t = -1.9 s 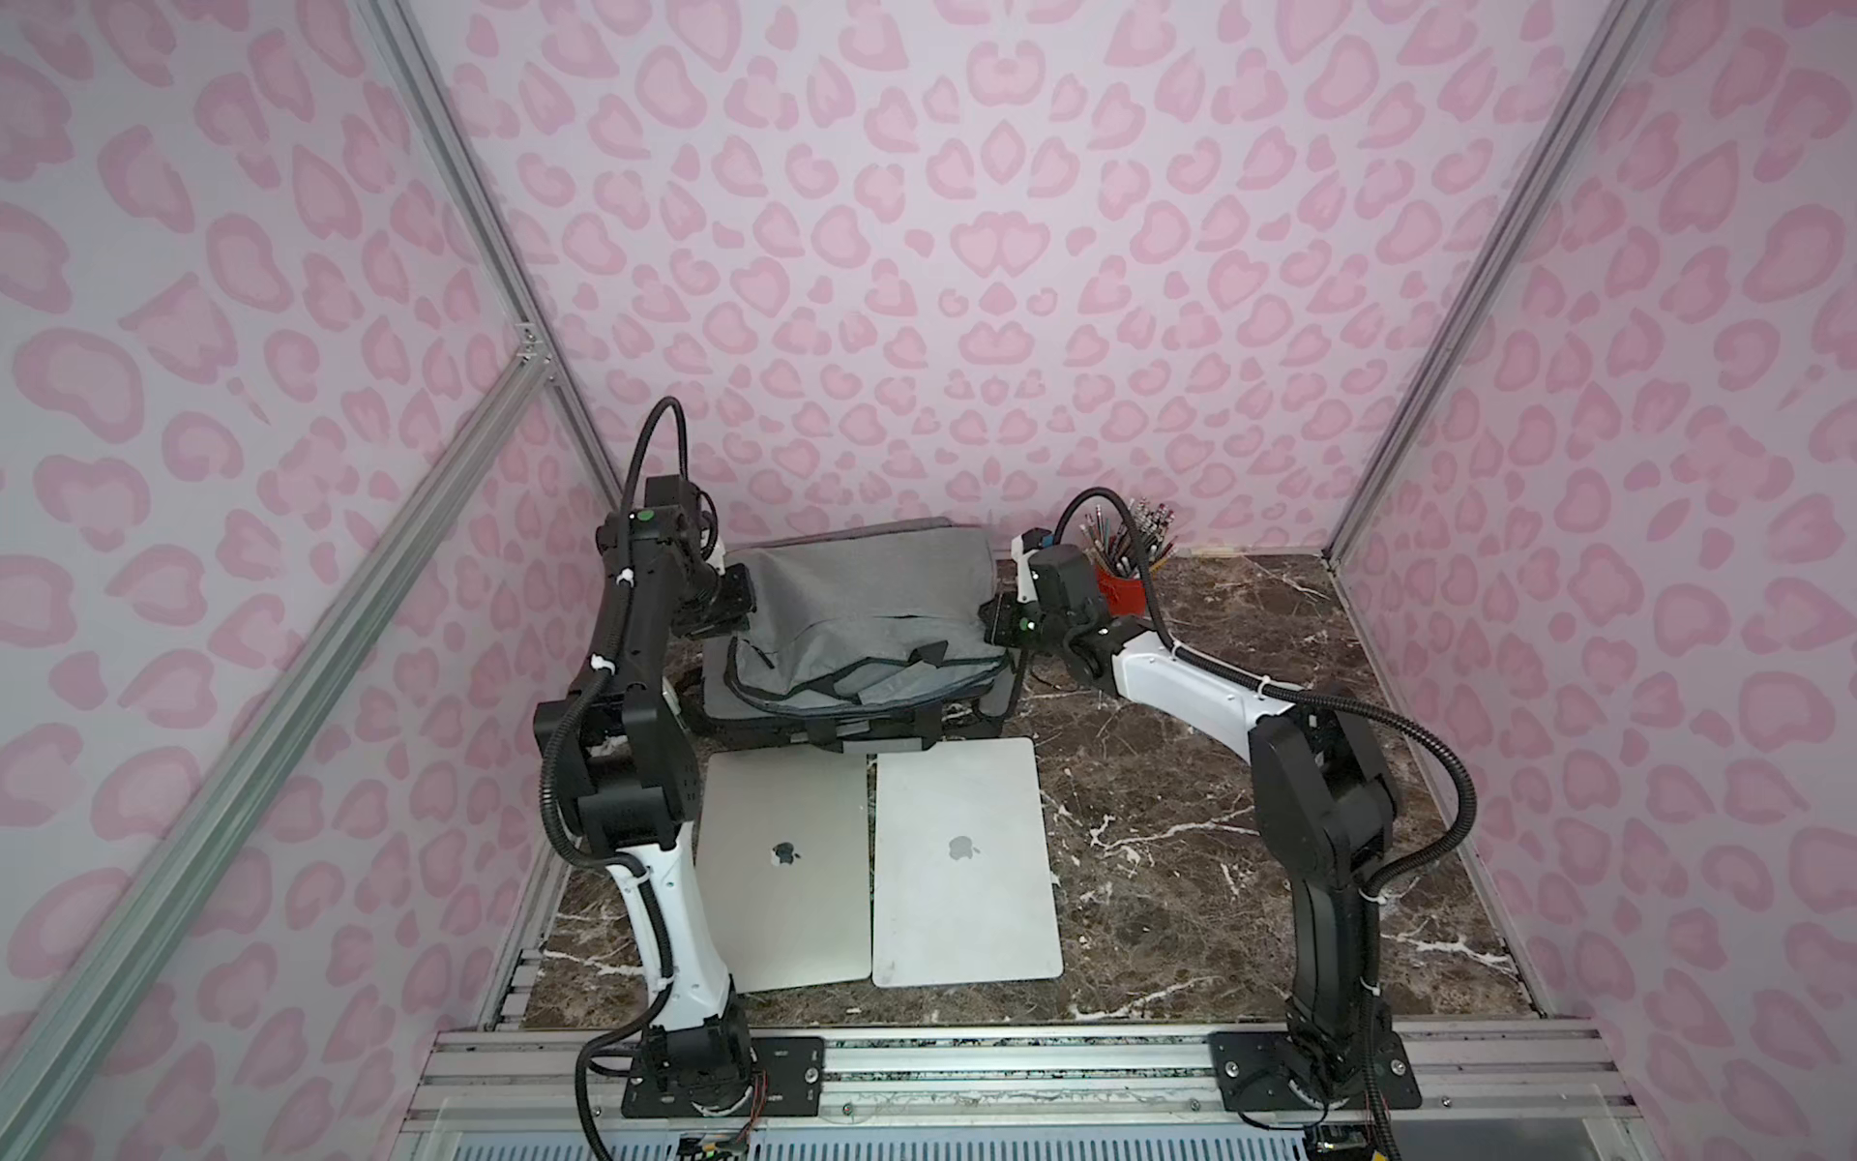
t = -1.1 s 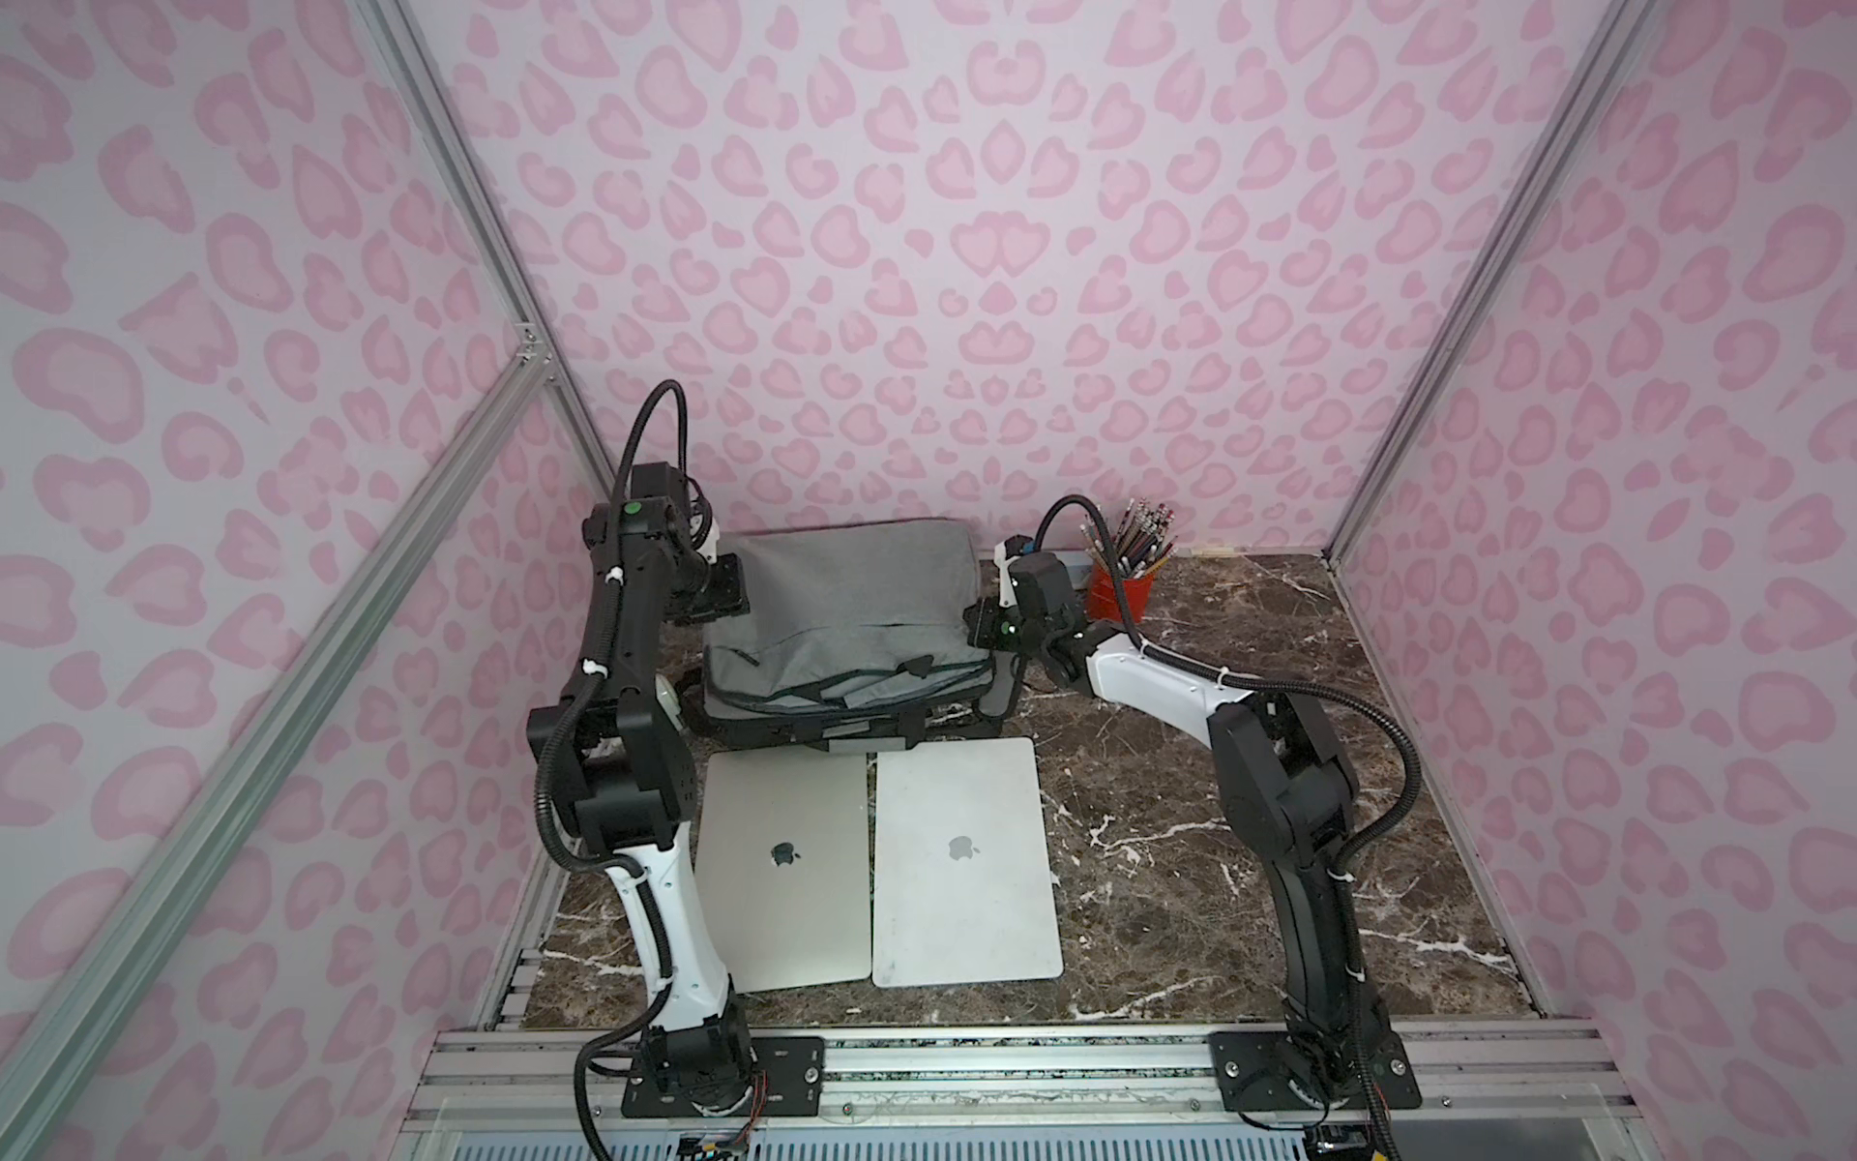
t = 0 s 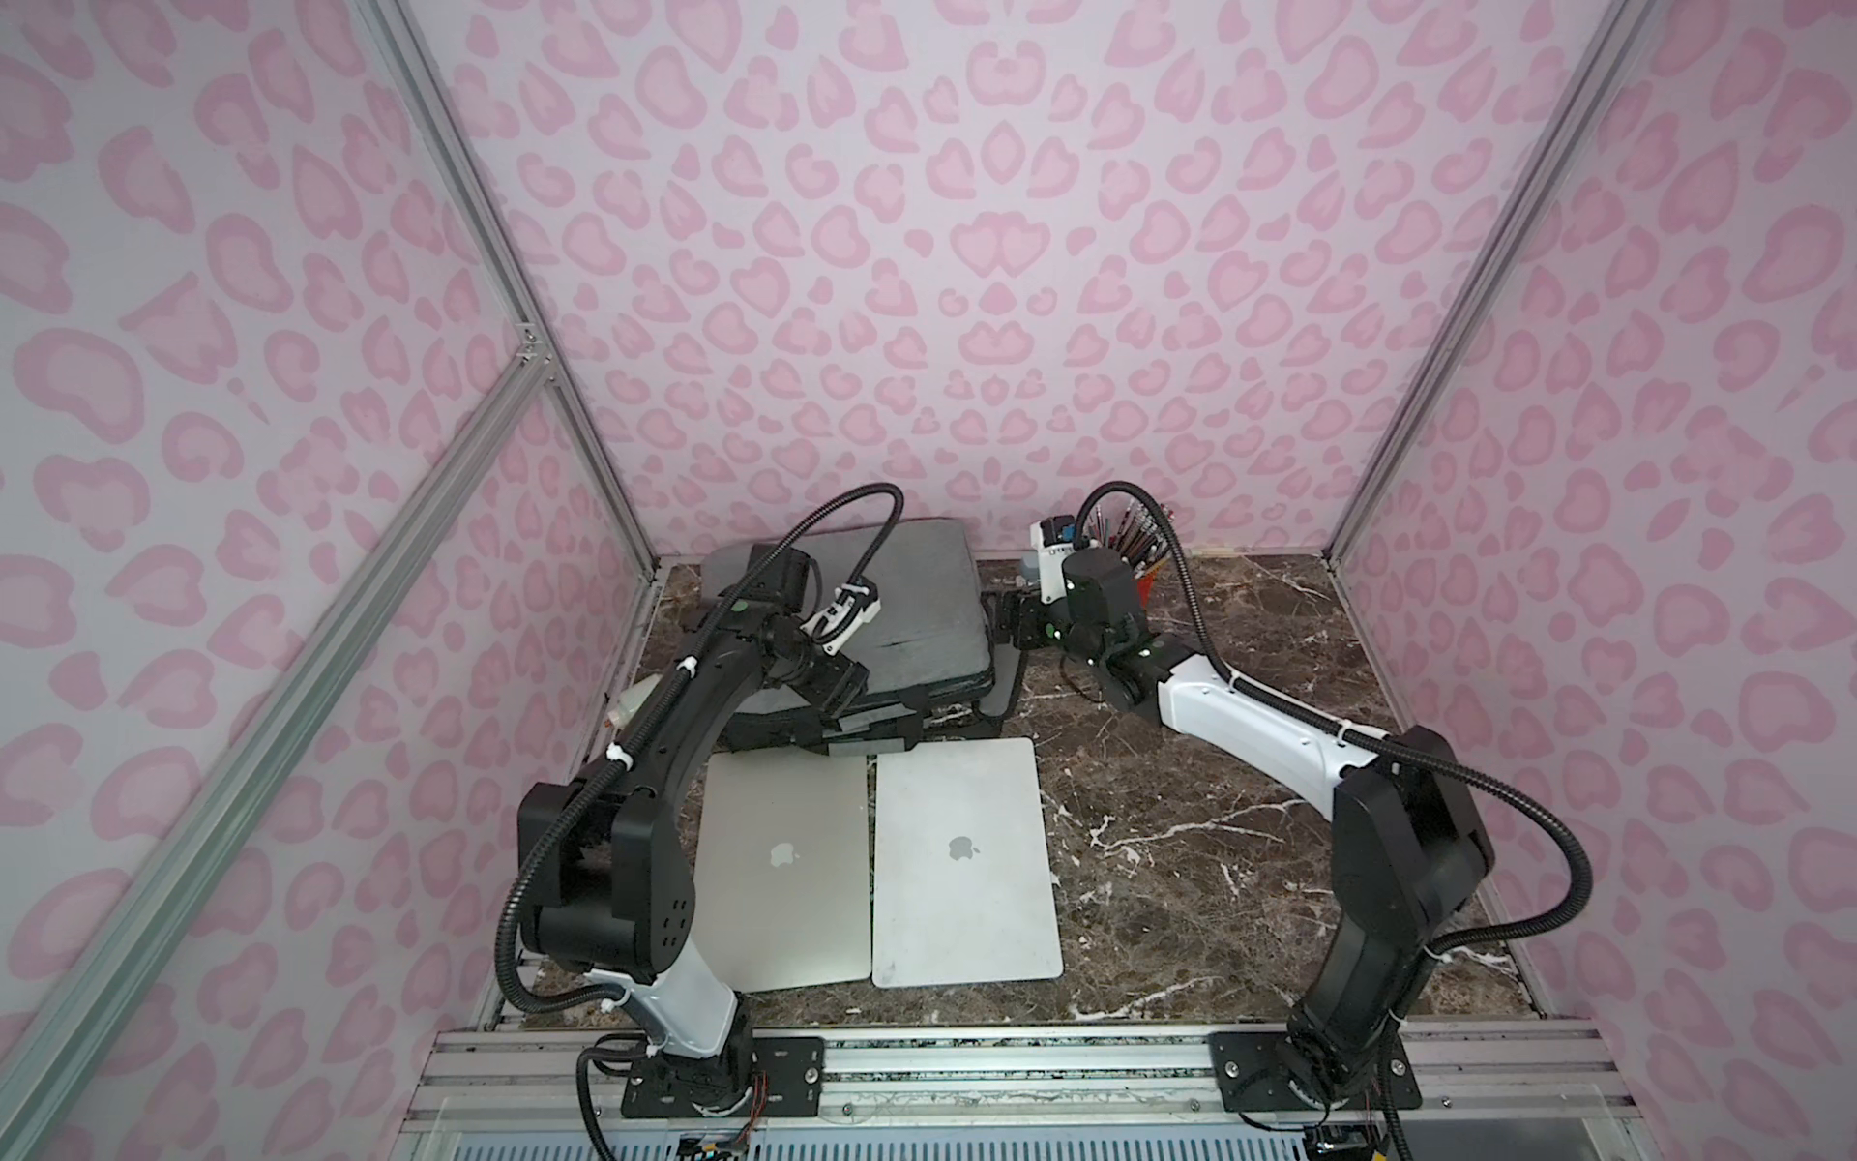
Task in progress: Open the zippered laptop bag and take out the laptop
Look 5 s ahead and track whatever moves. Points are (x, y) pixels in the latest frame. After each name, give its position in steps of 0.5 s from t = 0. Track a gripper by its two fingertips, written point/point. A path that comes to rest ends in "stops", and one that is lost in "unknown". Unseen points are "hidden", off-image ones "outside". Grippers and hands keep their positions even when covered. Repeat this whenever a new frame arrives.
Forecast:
robot's left gripper: (822, 661)/(862, 692) (834, 667)/(865, 706) (838, 664)/(858, 691) (847, 653)/(848, 655) (846, 622)/(848, 623) (847, 609)/(848, 611) (851, 608)/(852, 609) stops
robot's right gripper: (983, 597)/(1038, 589) (1023, 626)/(1092, 611) (1043, 635)/(1115, 619) (1067, 649)/(1138, 633) (971, 700)/(1036, 672) (872, 744)/(910, 694) (866, 687)/(883, 648) (860, 681)/(870, 642) (832, 690)/(870, 651) (839, 690)/(878, 684) (847, 670)/(867, 686)

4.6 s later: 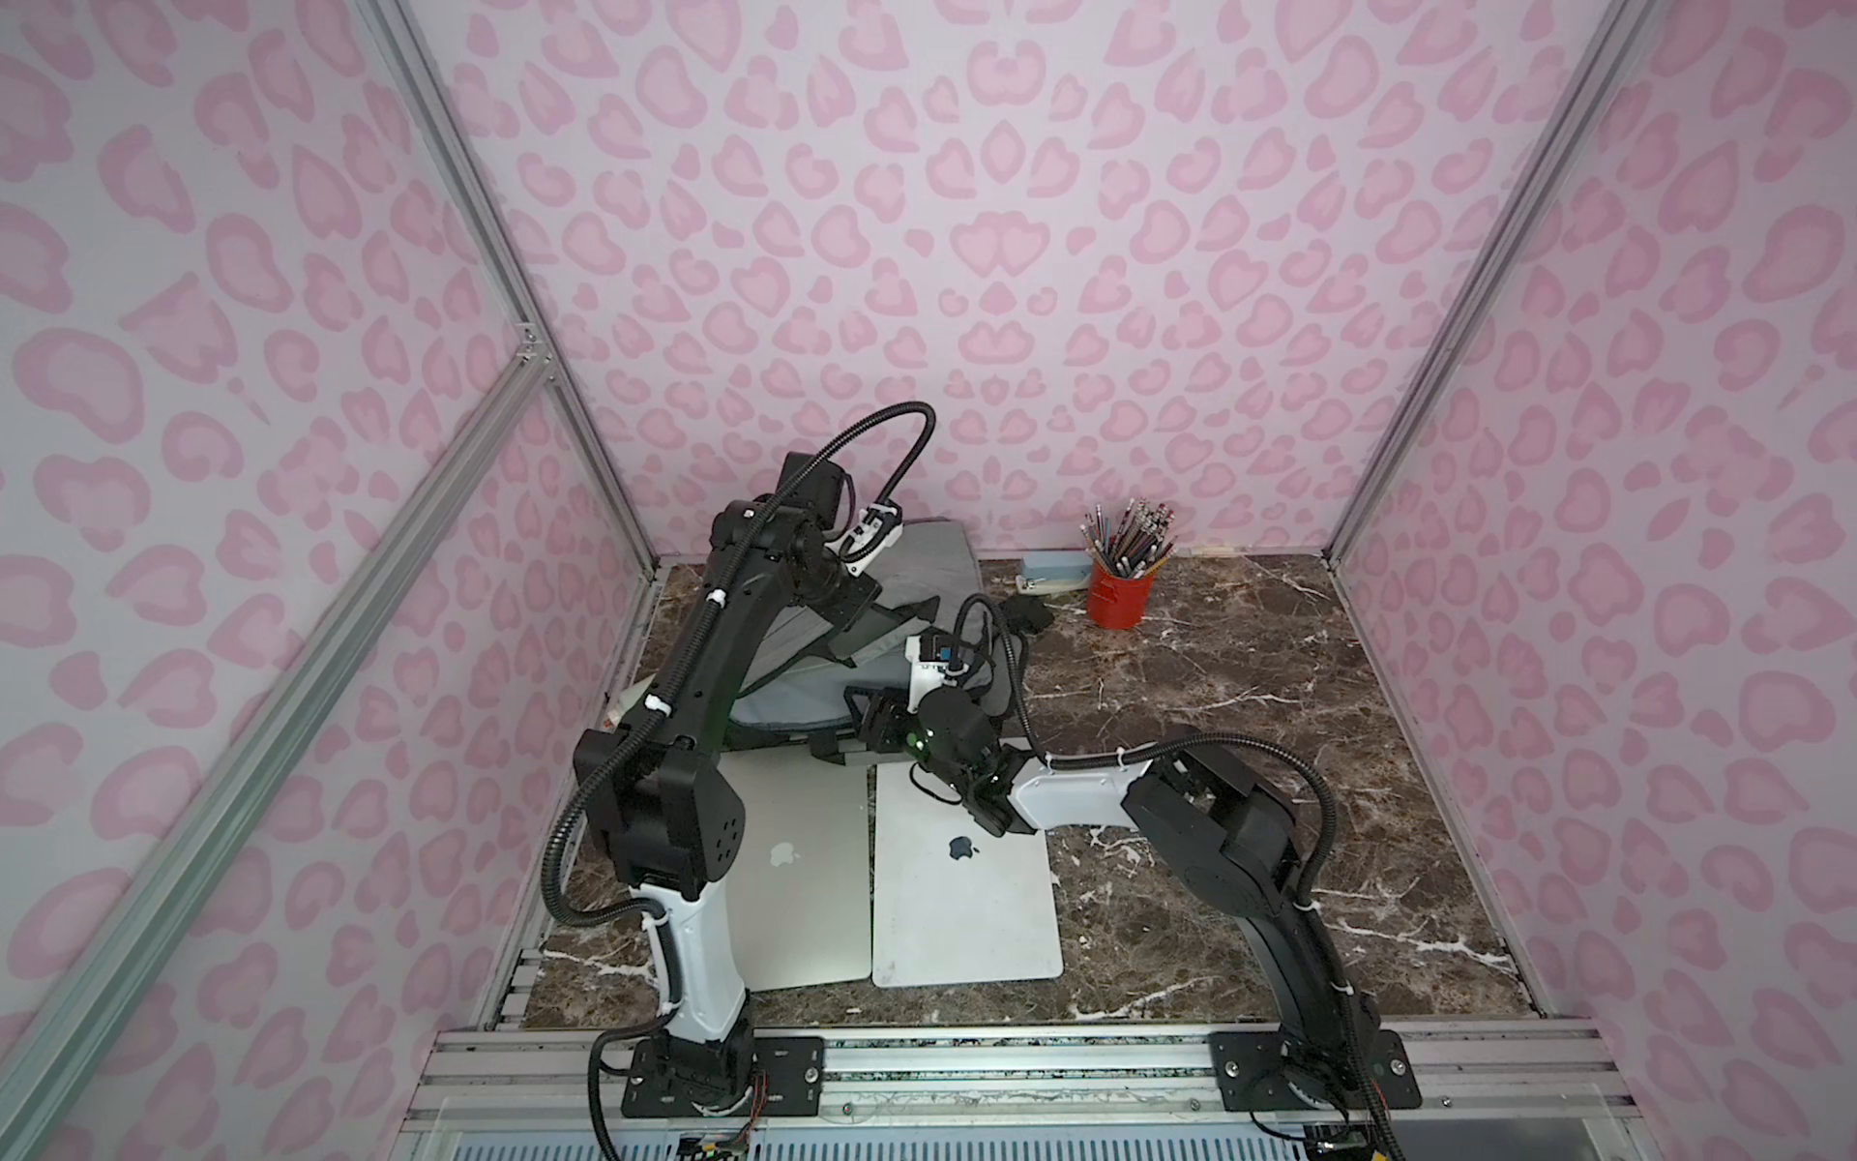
silver laptop: hidden hidden hidden hidden hidden hidden (880, 665) (914, 694) (969, 712) (1062, 736) (1100, 772)
robot's left gripper: (858, 603)/(859, 604) (864, 603)/(865, 605) (866, 602)/(867, 603) (870, 605)/(871, 606) (874, 607)/(876, 608) (871, 616)/(872, 617) (866, 618)/(867, 619) (862, 616)/(863, 617) (852, 615)/(853, 616) (852, 630)/(853, 632) (840, 646)/(841, 648)
robot's right gripper: (846, 691)/(881, 692) (850, 666)/(866, 685) (848, 650)/(854, 674) (837, 629)/(840, 650) (828, 627)/(829, 638) (833, 636)/(834, 640) (850, 679)/(851, 683) (920, 713)/(922, 718) (964, 730)/(966, 734) (1079, 747)/(1083, 750) (1141, 788)/(1145, 790)

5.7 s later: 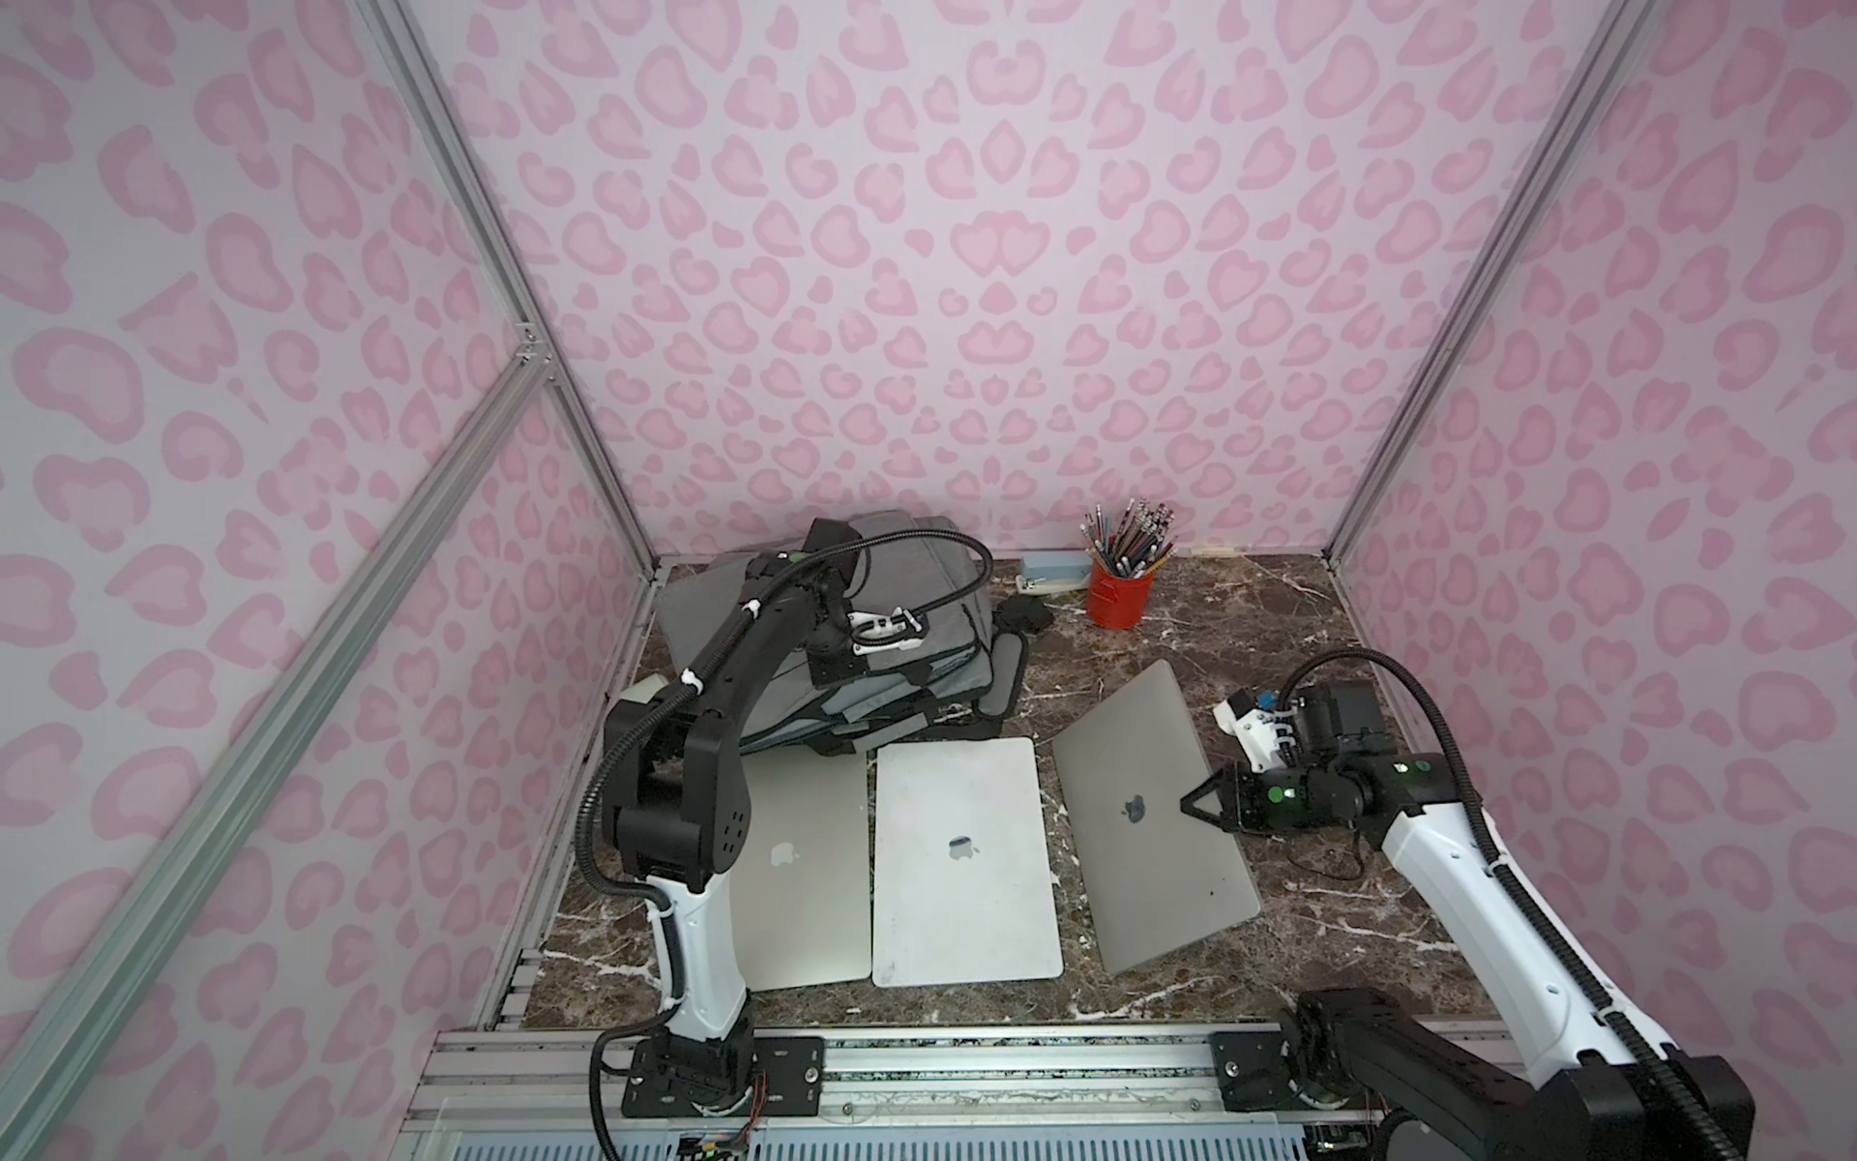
silver laptop: (1152, 816) (1135, 792) (1118, 769) (1102, 745) (1090, 722) (1088, 710) (1087, 726) (1120, 780) (1159, 816) (1171, 830) (1168, 838)
robot's left gripper: (850, 665)/(853, 678) (854, 628)/(874, 672) (890, 657)/(929, 670) (972, 708)/(1000, 693) (1007, 710)/(1026, 691) (1031, 706)/(1037, 698) (1033, 707)/(1036, 702) (1071, 773)/(1076, 769) (1120, 808)/(1125, 804) (1135, 819)/(1141, 815) (1113, 830)/(1125, 823)
robot's right gripper: (1184, 805)/(1190, 807) (1188, 791)/(1193, 793) (1167, 763)/(1170, 766) (1149, 743)/(1151, 746) (1146, 720)/(1146, 723) (1143, 715)/(1142, 718) (1150, 709)/(1155, 721) (1191, 691)/(1237, 704) (1187, 702)/(1236, 713) (1181, 715)/(1227, 727) (1174, 727)/(1218, 741)

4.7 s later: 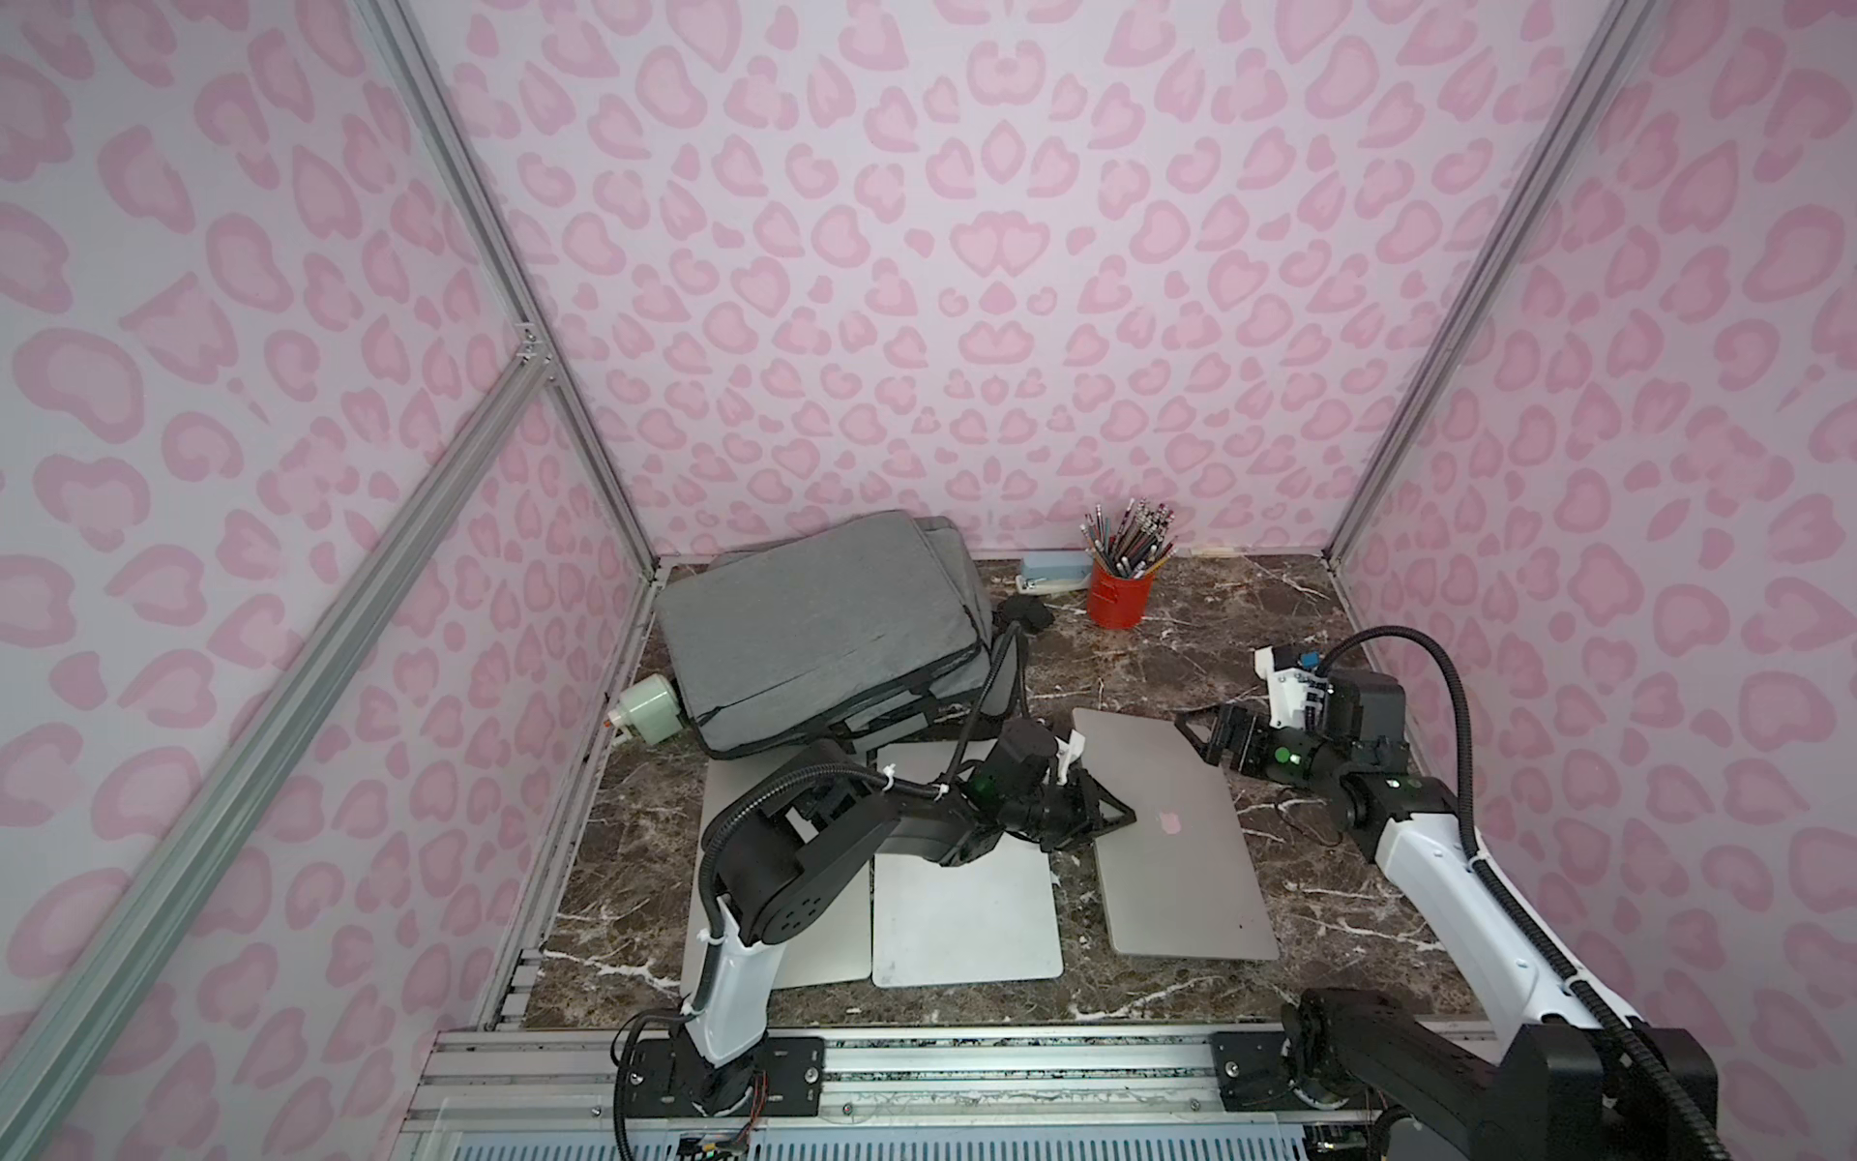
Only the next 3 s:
robot's left gripper: (1124, 824)/(1134, 817) (1103, 835)/(1118, 827) (1081, 844)/(1102, 835) (1049, 827)/(1079, 822) (956, 788)/(999, 788) (751, 733)/(830, 730) (683, 725)/(760, 711)
robot's right gripper: (1178, 720)/(1223, 732) (1173, 734)/(1215, 748) (1170, 751)/(1212, 766) (1175, 734)/(1218, 746) (1163, 716)/(1215, 719) (1196, 691)/(1262, 696) (1223, 697)/(1297, 706)

